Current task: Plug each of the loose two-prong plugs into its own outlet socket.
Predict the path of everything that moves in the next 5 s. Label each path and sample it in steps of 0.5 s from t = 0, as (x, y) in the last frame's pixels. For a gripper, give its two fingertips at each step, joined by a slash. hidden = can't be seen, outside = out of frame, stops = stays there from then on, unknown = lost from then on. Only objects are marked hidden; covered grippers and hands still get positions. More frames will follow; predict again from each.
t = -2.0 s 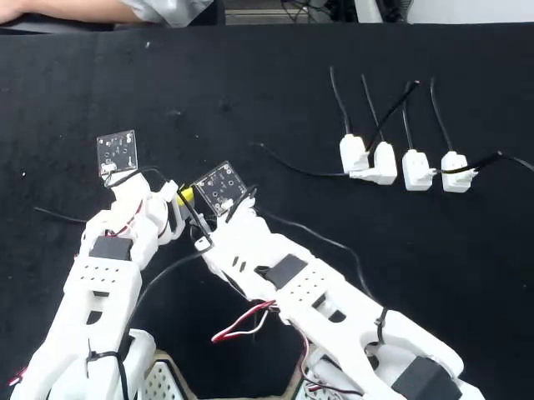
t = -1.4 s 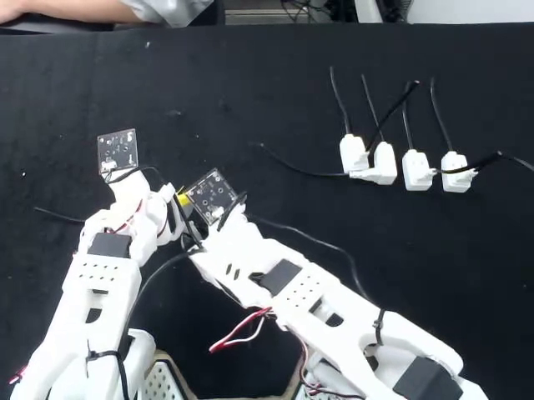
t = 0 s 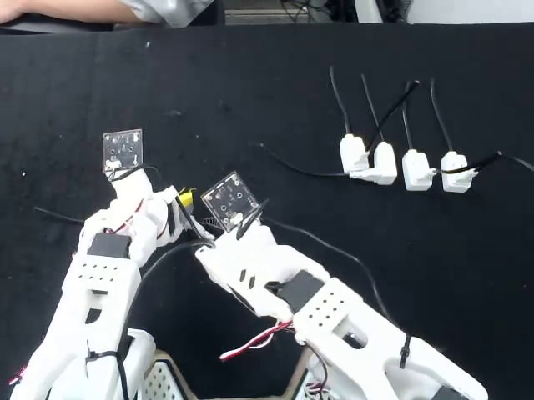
white outlet socket with black cord: hidden hidden hidden hidden hidden (157, 205) (157, 205) (158, 205) (159, 205) (168, 206) (177, 207)
white two-prong plug with black cord: (200, 231) (200, 231) (200, 231) (201, 231) (202, 231) (212, 220) (226, 211) (235, 206) (240, 202) stops
left gripper: (194, 190)/(185, 188) (194, 190)/(185, 188) (194, 190)/(185, 188) (194, 190)/(185, 188) (194, 190)/(185, 188) (177, 180)/(167, 180) (149, 182)/(139, 179) (145, 170)/(135, 169) (128, 168)/(118, 166) (145, 170)/(135, 168) (162, 172)/(152, 170)
right gripper: (196, 237)/(204, 221) (196, 237)/(204, 221) (196, 237)/(204, 221) (196, 237)/(204, 221) (196, 235)/(205, 221) (205, 226)/(219, 217) (220, 219)/(232, 208) (228, 213)/(242, 204) (234, 209)/(248, 202) stops

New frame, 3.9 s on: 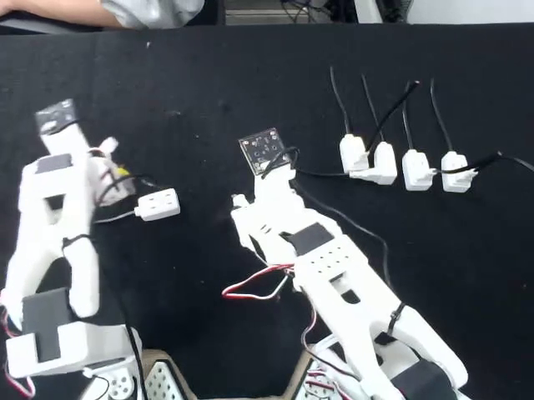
white outlet socket with black cord: (158, 205) (166, 206) (175, 207) (184, 208) (188, 217) (193, 223) (198, 224) stops
left gripper: (124, 168)/(114, 166) (141, 170)/(131, 168) (158, 172)/(148, 170) (175, 174)/(165, 172) (169, 173)/(159, 171) (166, 177)/(156, 174) (167, 188)/(157, 184) (163, 194)/(153, 190) (154, 193)/(144, 189) (145, 193)/(135, 188) (174, 199)/(164, 194)

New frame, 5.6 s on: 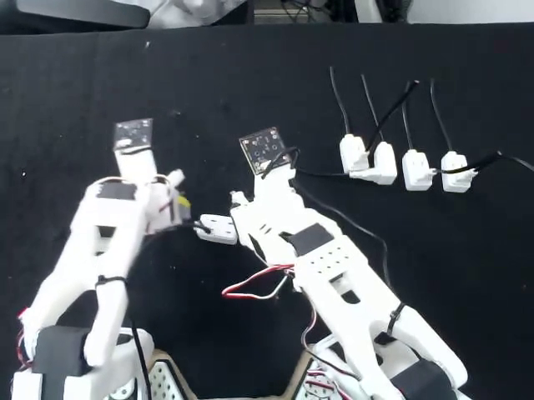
white two-prong plug with black cord: (239, 199) hidden hidden hidden (234, 215) (233, 212) (233, 212) (233, 213) (234, 215) stops
left gripper: (188, 200)/(178, 195) (141, 199)/(131, 194) (140, 203)/(130, 199) (150, 209)/(141, 204) (160, 215)/(151, 210) (159, 215)/(150, 211) (160, 216)/(151, 212) (160, 216)/(151, 212) (160, 216)/(151, 212) (157, 215)/(148, 211) (138, 212)/(128, 208)
right gripper: (233, 207)/(247, 199) (220, 223)/(234, 214) (220, 224)/(234, 215) (223, 220)/(238, 212) (227, 217)/(241, 209) (226, 211)/(240, 206) (226, 209)/(239, 205) (226, 210)/(240, 207) (227, 212)/(241, 210) (227, 214)/(241, 213) (217, 213)/(238, 207)

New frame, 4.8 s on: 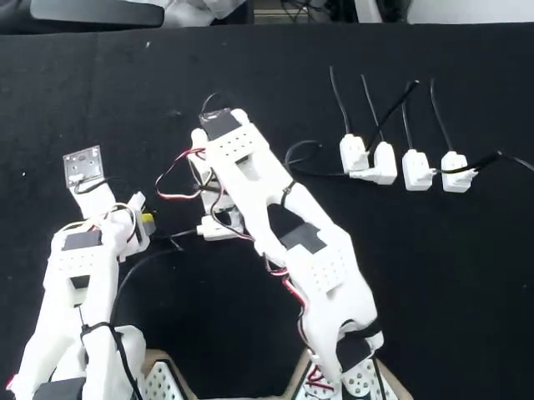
white outlet socket with black cord: (220, 227) (220, 227) (215, 225) hidden (284, 145) (315, 141) (320, 150) (330, 144) stops
white two-prong plug with black cord: (235, 218) (235, 219) hidden hidden hidden hidden hidden hidden (336, 142) stops
left gripper: (153, 213)/(143, 209) (115, 209)/(105, 206) (105, 209)/(95, 207) (104, 209)/(94, 207) (104, 209)/(94, 207) (104, 209)/(94, 207) (104, 209)/(94, 207) (104, 209)/(94, 206) (103, 206)/(93, 203) (103, 202)/(93, 203) (124, 215)/(114, 216)
right gripper: (227, 216)/(242, 214) (201, 209)/(233, 197) (212, 235)/(221, 213) (231, 219)/(241, 201) (276, 151)/(297, 142) (305, 144)/(328, 141) (309, 148)/(333, 147) (316, 131)/(346, 129) (316, 93)/(355, 88) (378, 147)/(411, 145) (340, 228)/(376, 224)

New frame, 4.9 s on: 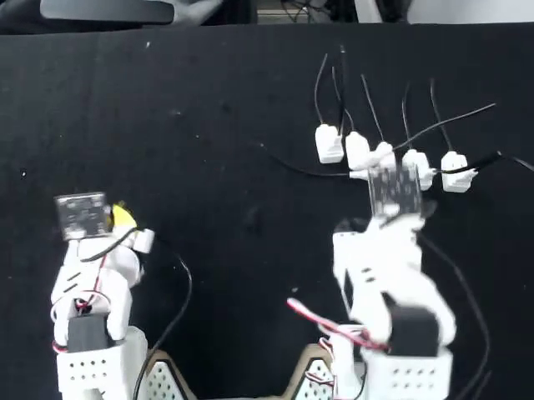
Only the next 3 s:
left gripper: (121, 204)/(111, 206) (136, 259)/(126, 257) (134, 262)/(124, 259) stops
right gripper: (344, 223)/(380, 219) (326, 248)/(360, 245) (327, 255)/(359, 250) (328, 262)/(358, 254) stops

